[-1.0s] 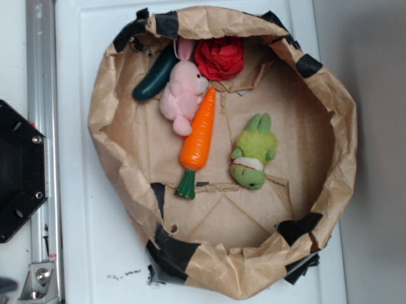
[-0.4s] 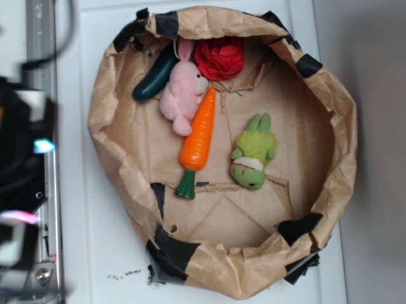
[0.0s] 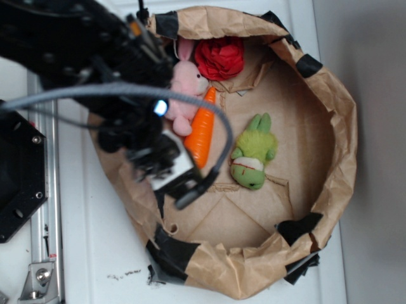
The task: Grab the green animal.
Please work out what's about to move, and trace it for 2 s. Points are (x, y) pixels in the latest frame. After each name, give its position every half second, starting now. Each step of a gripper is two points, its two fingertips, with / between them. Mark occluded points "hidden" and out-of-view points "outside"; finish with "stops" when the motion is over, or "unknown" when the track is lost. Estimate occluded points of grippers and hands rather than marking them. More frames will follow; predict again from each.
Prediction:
green plush animal: (253, 152) (253, 152) (253, 152) (250, 149) (242, 132)
robot's right gripper: (151, 102)/(170, 167) (199, 118)/(239, 160) (240, 126)/(280, 161) (248, 128)/(277, 162) (231, 118)/(239, 153)

